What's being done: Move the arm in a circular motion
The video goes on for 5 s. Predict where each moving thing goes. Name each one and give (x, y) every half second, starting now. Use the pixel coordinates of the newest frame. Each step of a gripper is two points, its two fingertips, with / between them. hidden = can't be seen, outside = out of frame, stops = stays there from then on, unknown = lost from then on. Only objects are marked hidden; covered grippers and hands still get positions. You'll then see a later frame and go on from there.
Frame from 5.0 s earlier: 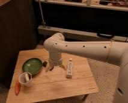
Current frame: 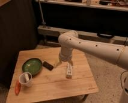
robot's right gripper: (70, 65)/(55, 68) (64, 64)/(49, 69) (61, 62)/(46, 67) (63, 59)/(50, 63) (66, 58)/(52, 62) (79, 60)/(64, 63) (84, 63)/(68, 65) (85, 71)/(69, 72) (83, 81)/(66, 82) (75, 83)/(57, 87) (65, 79)/(47, 85)

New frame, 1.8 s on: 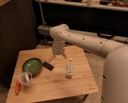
robot's right gripper: (64, 59)/(50, 63) (74, 59)/(59, 63) (82, 62)/(67, 64) (85, 67)/(70, 69) (84, 76)/(68, 77) (81, 85)/(63, 88) (67, 79)/(50, 84) (62, 78)/(44, 84) (57, 69)/(41, 75) (58, 62)/(43, 68) (63, 58)/(49, 62)

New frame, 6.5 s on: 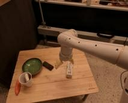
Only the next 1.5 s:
robot's right gripper: (71, 64)/(57, 69) (67, 61)/(53, 66) (80, 60)/(64, 63) (91, 63)/(74, 65)

